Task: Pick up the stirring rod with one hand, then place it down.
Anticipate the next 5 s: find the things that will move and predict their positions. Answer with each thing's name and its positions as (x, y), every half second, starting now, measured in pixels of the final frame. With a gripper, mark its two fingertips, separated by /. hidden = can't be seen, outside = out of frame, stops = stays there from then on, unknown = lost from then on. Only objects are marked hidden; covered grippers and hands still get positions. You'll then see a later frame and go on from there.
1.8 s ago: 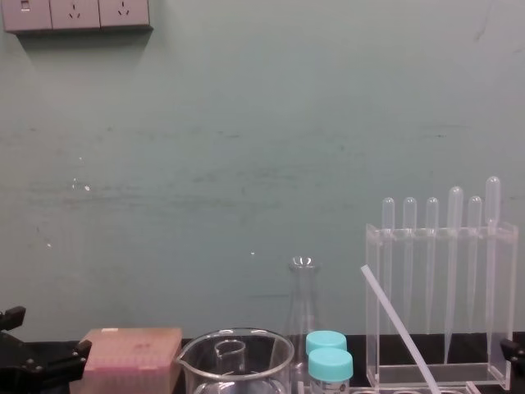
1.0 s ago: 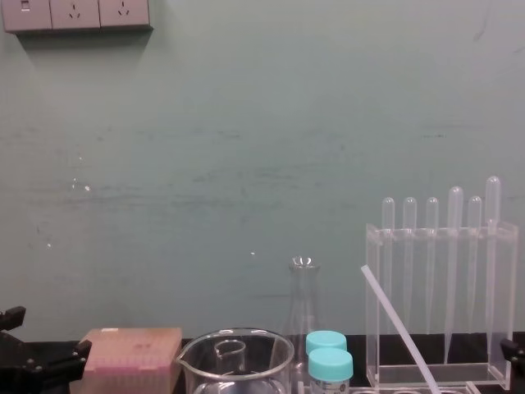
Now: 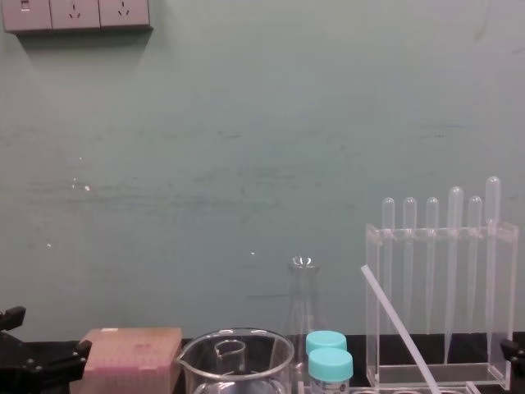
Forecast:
white stirring rod: (421, 364) (421, 364) (421, 364) (421, 364) (421, 364) (421, 364) (421, 364) (422, 364) (419, 300) (437, 241) (468, 246)
right gripper: (504, 347)/(523, 323) (444, 322)/(475, 295) (384, 296)/(426, 267) (346, 301)/(394, 272) (345, 321)/(391, 294) (350, 318)/(385, 297) (358, 313)/(379, 301) (366, 310)/(376, 304) (380, 236)/(387, 232) (407, 179)/(416, 174) (438, 186)/(447, 181)

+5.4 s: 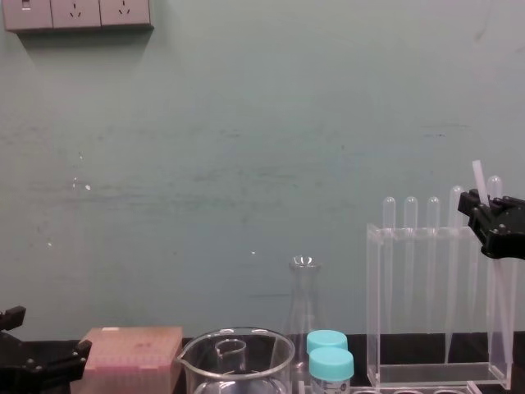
white stirring rod: (495, 262) (494, 258) (494, 257) (494, 256) (494, 256) (494, 256) (494, 256) (494, 256) (490, 257) (473, 260) (455, 263)
right gripper: (463, 203)/(472, 198) (463, 199)/(472, 194) (463, 198)/(472, 193) (463, 197)/(472, 192) (463, 197)/(472, 192) (463, 197)/(472, 192) (463, 197)/(472, 192) (463, 197)/(472, 192) (459, 197)/(469, 192) (440, 199)/(450, 194) (421, 200)/(431, 195)

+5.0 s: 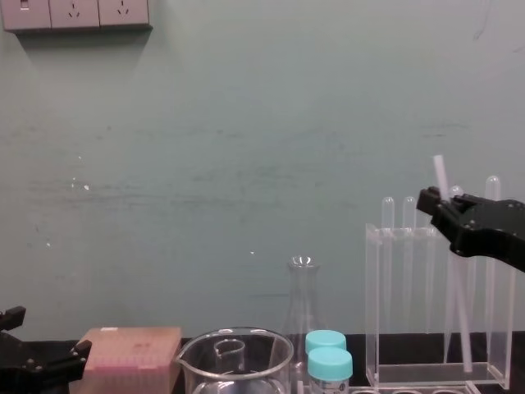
white stirring rod: (455, 263) (435, 276) (425, 299) (421, 333) (420, 348) (421, 358) (421, 364) stops
right gripper: (421, 200)/(431, 195) (396, 212)/(406, 207) (383, 235)/(393, 231) (374, 271)/(383, 266) (367, 284)/(380, 276) (361, 291)/(379, 279) (353, 298)/(382, 280) (353, 225)/(395, 209) (405, 216)/(458, 201) (441, 257)/(498, 240) (447, 282)/(503, 263)

